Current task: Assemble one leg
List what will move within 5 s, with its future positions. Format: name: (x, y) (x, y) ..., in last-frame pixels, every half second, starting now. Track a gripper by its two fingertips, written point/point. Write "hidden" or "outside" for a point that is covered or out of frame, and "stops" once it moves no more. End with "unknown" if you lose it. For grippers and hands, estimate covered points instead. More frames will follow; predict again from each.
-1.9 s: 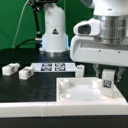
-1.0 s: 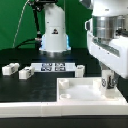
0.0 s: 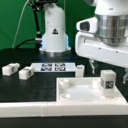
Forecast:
gripper: (99, 74)/(121, 81) (96, 77)/(121, 79) (95, 79)/(118, 78) (101, 79)/(112, 78) (103, 78)/(114, 80) (104, 78)/(113, 81) (107, 78)/(112, 82) (102, 76)/(119, 84) (98, 79)/(123, 82) (98, 82)/(122, 79) (101, 82)/(116, 80)

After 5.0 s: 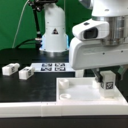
gripper: (101, 82)/(116, 80) (103, 81)/(114, 80) (101, 80)/(112, 82) (101, 79)/(109, 83) (102, 78)/(110, 85) (100, 77)/(117, 85) (102, 77)/(126, 81) (98, 80)/(124, 81) (97, 82)/(121, 80) (104, 82)/(114, 81) (102, 81)/(114, 82)

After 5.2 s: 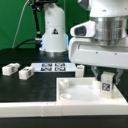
gripper: (102, 81)/(113, 83) (102, 80)/(110, 83) (103, 79)/(108, 84) (99, 78)/(116, 86) (97, 80)/(121, 84) (96, 82)/(120, 82) (101, 82)/(113, 82) (102, 82)/(113, 83) (102, 81)/(111, 84) (105, 80)/(109, 85) (105, 80)/(108, 85)

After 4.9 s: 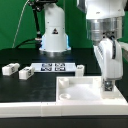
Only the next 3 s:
white table leg with markers: (108, 86) (107, 86) (107, 86) (107, 86) (105, 86) (103, 86) (101, 86)
white square tabletop: (86, 91) (86, 92) (86, 92) (86, 92) (84, 91) (83, 91) (81, 90)
gripper: (105, 80)/(108, 85) (102, 79)/(112, 88) (98, 80)/(120, 86) (95, 83)/(121, 84) (98, 84)/(115, 83) (100, 84)/(111, 83) (95, 83)/(106, 84)

